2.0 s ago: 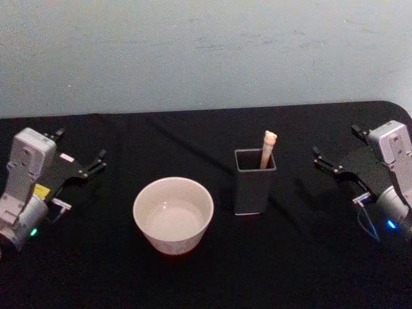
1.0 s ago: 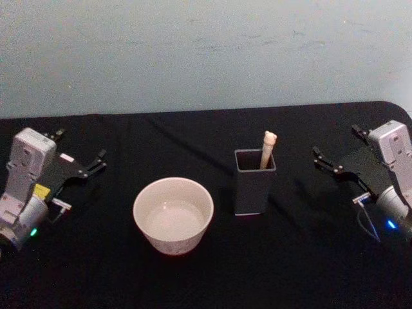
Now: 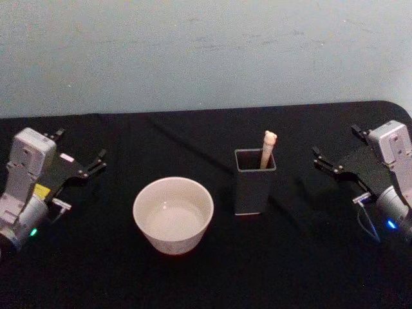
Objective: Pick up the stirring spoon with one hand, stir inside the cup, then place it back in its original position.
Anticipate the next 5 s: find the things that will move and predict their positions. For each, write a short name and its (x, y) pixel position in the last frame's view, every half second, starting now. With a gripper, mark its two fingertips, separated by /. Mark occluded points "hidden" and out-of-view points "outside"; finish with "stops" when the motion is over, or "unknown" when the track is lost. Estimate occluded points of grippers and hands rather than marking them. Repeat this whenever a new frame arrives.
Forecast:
robot's right gripper: (318, 149)/(355, 129) (318, 145)/(355, 124) (319, 140)/(355, 121) (301, 155)/(333, 133) (275, 161)/(304, 138) (258, 154)/(287, 132) (254, 151)/(283, 130) (254, 151)/(283, 130) (255, 149)/(281, 130) (262, 144)/(274, 135) (266, 143)/(272, 138)

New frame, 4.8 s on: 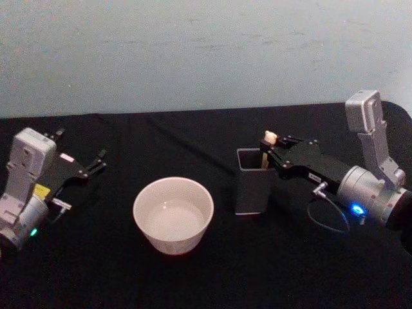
metal spoon with cream handle: (263, 170) (263, 170) (266, 153) (272, 125) (258, 113) (235, 134) (213, 168) (191, 201) (172, 204) (167, 189) (183, 176)
robot's right gripper: (266, 143)/(272, 138) (266, 143)/(272, 138) (272, 127)/(278, 122) (285, 94)/(292, 90) (277, 70)/(284, 67) (237, 106)/(243, 102) (209, 151)/(215, 145) (189, 176)/(195, 168) (168, 187)/(173, 179) (158, 165)/(164, 158) (183, 145)/(189, 139)

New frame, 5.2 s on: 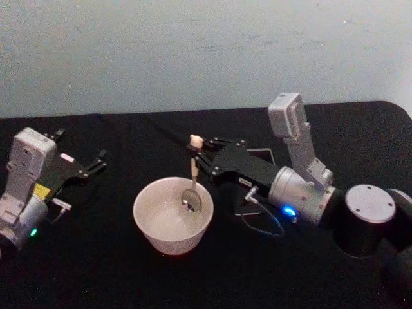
metal spoon with cream handle: (194, 175) (191, 200) (170, 203) (171, 174) (194, 181) (181, 200) (163, 199) (169, 178) (188, 183) (179, 191) (171, 179)
robot's right gripper: (192, 147)/(199, 141) (188, 174)/(194, 166) (167, 177)/(172, 170) (169, 146)/(175, 140) (195, 151)/(201, 145) (185, 180)/(190, 172) (157, 176)/(163, 168) (167, 147)/(174, 141) (189, 155)/(195, 149) (170, 167)/(176, 160) (169, 150)/(176, 144)

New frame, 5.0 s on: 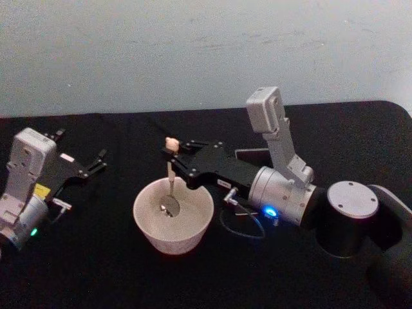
metal spoon with cream handle: (171, 179) (184, 185) (198, 155) (246, 115) (275, 117) (269, 140) (264, 161) (261, 171) stops
robot's right gripper: (169, 150)/(176, 144) (183, 157)/(189, 150) (203, 122)/(209, 117) (258, 80)/(264, 78) (291, 84)/(298, 81) (279, 109)/(285, 105) (271, 135)/(277, 131) (267, 146)/(274, 143) (267, 147)/(273, 144) (263, 149)/(275, 142) (256, 151)/(282, 137)

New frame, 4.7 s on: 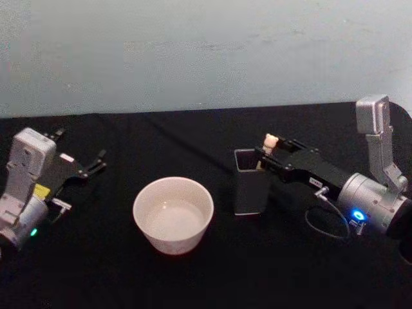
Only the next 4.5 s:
robot's right gripper: (260, 150)/(278, 140) (259, 140)/(289, 124) (304, 92)/(347, 83) (304, 150)/(342, 140) stops

